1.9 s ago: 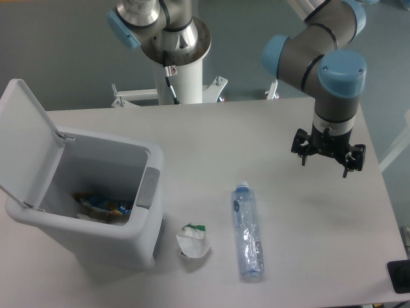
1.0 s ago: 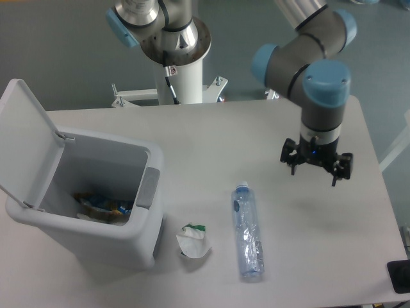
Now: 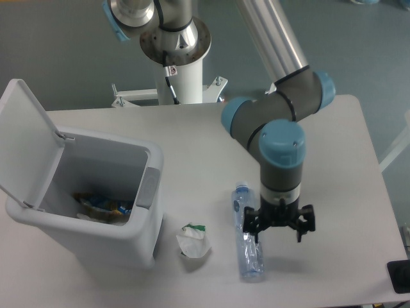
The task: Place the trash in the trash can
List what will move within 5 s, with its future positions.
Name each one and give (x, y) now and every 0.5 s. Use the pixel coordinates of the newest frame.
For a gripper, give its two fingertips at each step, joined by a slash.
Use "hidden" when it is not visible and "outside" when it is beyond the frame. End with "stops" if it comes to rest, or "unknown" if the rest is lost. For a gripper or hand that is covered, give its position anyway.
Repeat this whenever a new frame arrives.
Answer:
clear plastic bottle: (248, 231) (248, 231) (249, 232) (250, 235) (253, 246) (243, 253) (186, 229) (129, 206) (95, 199) (81, 196) (90, 199)
gripper: (301, 240)/(262, 241) (277, 252)/(239, 251) (276, 259)/(239, 258) (266, 267)/(250, 266) (269, 282)/(253, 283) (275, 291)/(254, 290) (227, 284)/(202, 277) (135, 235)/(108, 221) (78, 218)/(53, 201) (72, 217)/(48, 197) (102, 218)/(57, 182)

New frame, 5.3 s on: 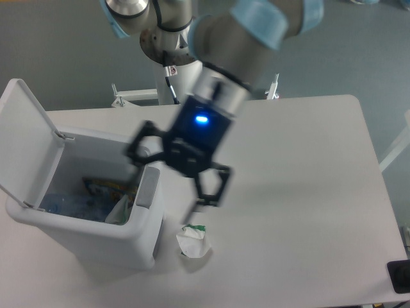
crumpled white and green wrapper: (193, 241) (193, 241) (193, 241) (193, 241) (193, 241) (193, 241) (198, 247) (208, 257) (213, 254) (172, 216) (119, 190)
gripper: (173, 219)/(123, 188) (286, 235)/(240, 218) (282, 251)/(242, 243) (266, 253)/(228, 244) (231, 245)/(196, 234) (205, 239)/(171, 227) (189, 237)/(189, 237) (208, 245)/(208, 245) (221, 248)/(221, 248) (182, 199)/(182, 199) (123, 159)/(92, 142)

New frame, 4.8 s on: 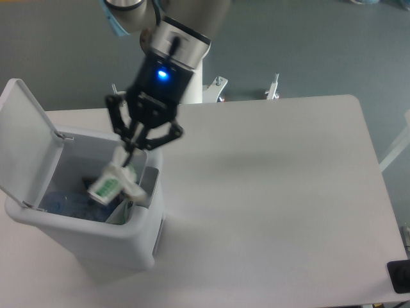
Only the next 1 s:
crumpled white and green wrapper: (117, 181) (123, 207) (124, 212)
gripper: (118, 161)/(118, 161) (137, 172)/(93, 147) (256, 210)/(209, 194)

